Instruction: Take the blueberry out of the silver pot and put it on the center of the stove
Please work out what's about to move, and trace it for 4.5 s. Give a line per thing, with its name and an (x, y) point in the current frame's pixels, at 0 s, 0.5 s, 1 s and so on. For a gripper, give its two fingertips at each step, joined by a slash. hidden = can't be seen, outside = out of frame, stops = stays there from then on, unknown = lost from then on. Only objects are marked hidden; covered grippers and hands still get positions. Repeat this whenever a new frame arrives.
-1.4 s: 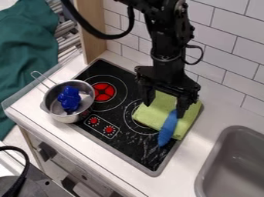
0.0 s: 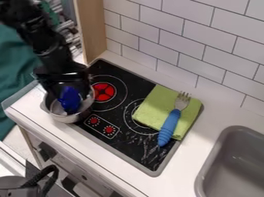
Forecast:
blue toy blueberry cluster: (69, 99) (69, 99) (71, 100) (73, 101) (75, 86) (108, 77) (128, 77) (129, 81) (129, 85) (129, 89)
black robot gripper: (55, 97)/(85, 98) (50, 95)/(77, 94) (55, 98)/(79, 97) (62, 104)/(84, 102) (64, 89)/(87, 89) (96, 79)/(121, 82) (116, 77)/(140, 84) stops

